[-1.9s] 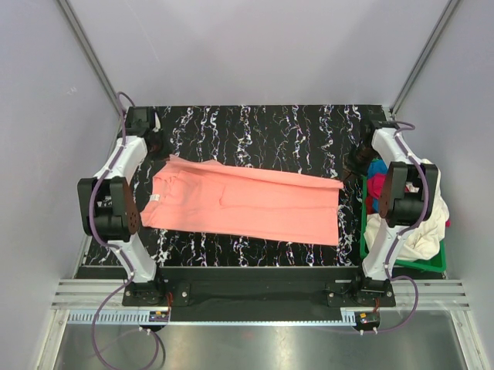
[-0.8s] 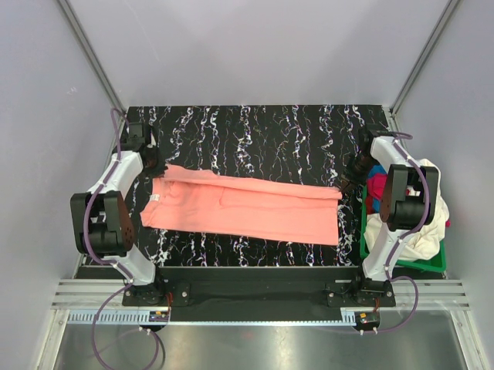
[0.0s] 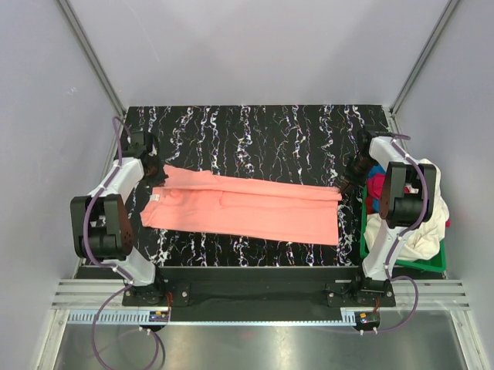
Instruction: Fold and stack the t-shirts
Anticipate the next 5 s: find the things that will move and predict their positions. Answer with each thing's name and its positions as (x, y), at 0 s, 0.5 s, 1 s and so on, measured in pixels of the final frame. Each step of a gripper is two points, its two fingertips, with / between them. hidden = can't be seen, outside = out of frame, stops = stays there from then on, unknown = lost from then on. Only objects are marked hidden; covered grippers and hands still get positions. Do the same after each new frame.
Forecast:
robot's left gripper: (161, 184)/(161, 184) (161, 189)/(161, 189) (160, 194)/(160, 194) (157, 199)/(162, 197) (202, 163)/(209, 162) (232, 177)/(237, 176) (230, 187)/(235, 186) (228, 195)/(233, 195) (225, 204)/(230, 204) (217, 182)/(225, 182) (197, 175)/(208, 173)
robot's right gripper: (341, 193)/(341, 193) (341, 195)/(341, 195) (341, 194)/(341, 194) (339, 196)/(345, 199) (327, 177)/(334, 181) (317, 184)/(321, 186) (315, 189)/(319, 191) (314, 197)/(318, 199) (315, 208)/(319, 210) (317, 200)/(322, 202) (319, 208)/(324, 211)

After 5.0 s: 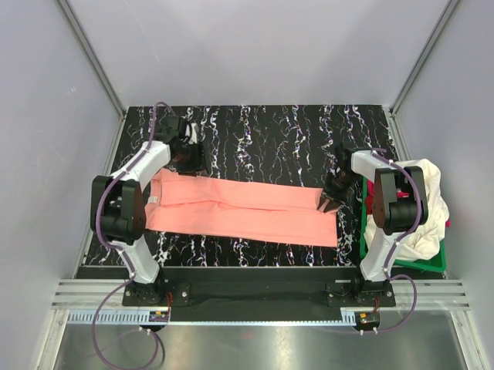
robot's left gripper: (197, 175)/(208, 173) (206, 175)/(218, 174) (206, 180)/(210, 179) (210, 182)/(213, 182) (210, 186)/(216, 186) (209, 174)/(217, 174) (207, 180)/(209, 180) (207, 194)/(209, 194) (210, 193)/(211, 193) (210, 195)/(212, 194) (212, 196)/(215, 195)
robot's right gripper: (319, 208)/(324, 211) (319, 208)/(324, 211) (319, 208)/(324, 211) (318, 208)/(323, 210) (317, 208)/(322, 211) (302, 197)/(306, 199) (233, 187)/(233, 187) (217, 196)/(217, 196) (217, 199)/(217, 199) (215, 206)/(215, 206) (248, 198)/(248, 198)

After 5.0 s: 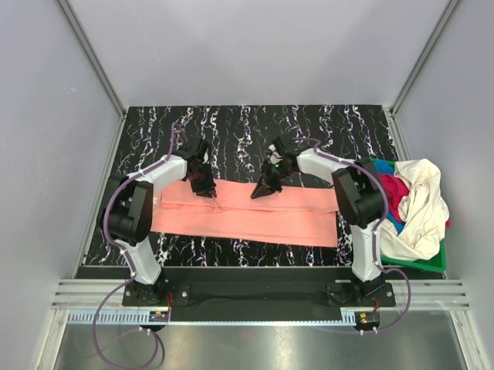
salmon pink t-shirt: (239, 210) (239, 210) (239, 211) (239, 211) (239, 211) (239, 209) (239, 203) (240, 184) (242, 184) (240, 188) (232, 203)
robot's left gripper: (212, 196)/(216, 195) (214, 197)/(219, 196) (199, 187)/(211, 183) (179, 217)/(192, 208) (170, 221)/(187, 203) (173, 210)/(187, 192) (170, 187)/(187, 175) (181, 142)/(200, 138) (177, 115)/(201, 112) (145, 137)/(173, 128) (164, 157)/(189, 151)
robot's right gripper: (252, 197)/(252, 197) (310, 207)/(311, 207) (321, 217)/(322, 217) (332, 213)/(335, 214) (334, 212)/(338, 214) (310, 202)/(319, 204) (306, 192)/(316, 194) (284, 183)/(299, 183) (275, 197)/(290, 195) (275, 216)/(290, 212) (235, 226)/(253, 223)

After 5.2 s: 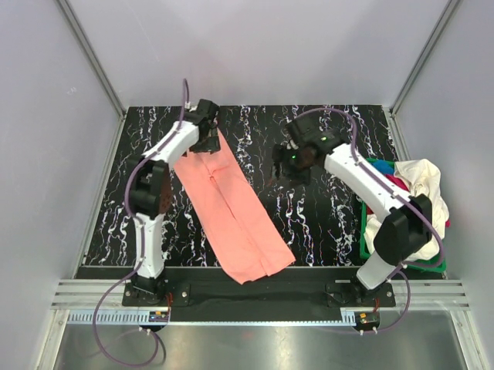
salmon pink t-shirt: (232, 205) (239, 202) (250, 201) (255, 201) (255, 200) (255, 200) (255, 192) (252, 187) stops
robot's left gripper: (185, 155)/(209, 152) (197, 162)/(216, 156) (238, 153)/(258, 151) (218, 136)/(240, 135) (209, 238)/(227, 237) (199, 213)/(220, 209) (188, 228)/(208, 224) (207, 241)/(222, 237) (218, 253)/(228, 248) (221, 254)/(233, 247) (221, 258)/(231, 251)
robot's right gripper: (268, 185)/(287, 188) (283, 193)/(302, 196) (284, 195)/(302, 198) (282, 210)/(298, 214) (288, 238)/(301, 243) (255, 206)/(275, 208) (249, 202)/(269, 201) (253, 196)/(277, 194) (287, 248)/(294, 250) (284, 247)/(293, 249) (283, 248)/(293, 251)

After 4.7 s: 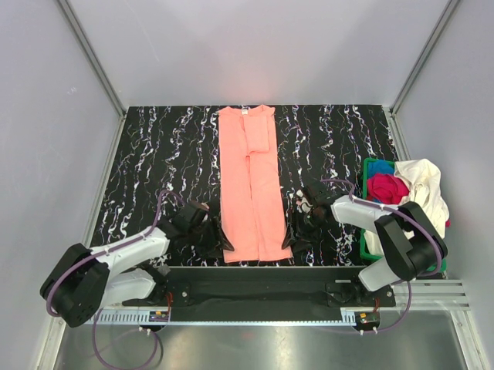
salmon pink t-shirt: (252, 186) (251, 188) (250, 191) (249, 191) (248, 171) (248, 166) stops
robot's left gripper: (221, 256)/(232, 249) (223, 258)/(230, 254) (222, 264)/(222, 264) (219, 255)/(219, 255) (219, 192)/(219, 192) (222, 170)/(222, 170) (221, 173)/(221, 173) (219, 175)/(222, 173) (217, 163)/(223, 159) (243, 188)/(246, 187) (230, 161)/(233, 159)
robot's right gripper: (283, 247)/(293, 250) (283, 249)/(292, 252) (288, 262)/(288, 262) (284, 248)/(284, 248) (276, 190)/(276, 190) (278, 172)/(278, 172) (277, 172)/(277, 172) (275, 170)/(276, 170) (275, 168)/(284, 172) (259, 183)/(260, 183) (260, 157)/(261, 157)

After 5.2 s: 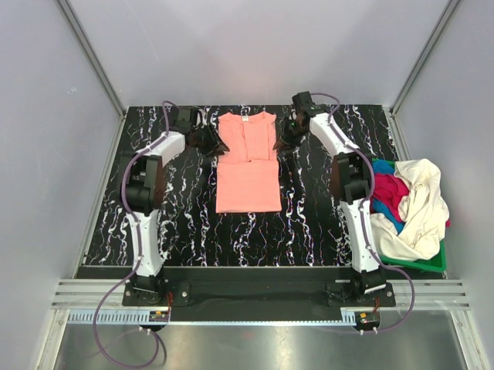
robot's left gripper: (224, 153)/(229, 150) (233, 195)/(234, 194) (226, 215)/(228, 214) (222, 214)/(223, 214) (219, 216)/(220, 215) (226, 204)/(230, 202) (213, 204)/(226, 197) (210, 222)/(222, 213) (209, 220)/(221, 209) (214, 215)/(224, 204) (214, 217)/(223, 206)
robot's right gripper: (273, 150)/(277, 151) (248, 193)/(248, 193) (243, 212)/(243, 212) (247, 218)/(247, 218) (263, 216)/(263, 216) (280, 212)/(283, 213) (279, 206)/(292, 212) (276, 208)/(282, 214) (279, 210)/(279, 210) stops

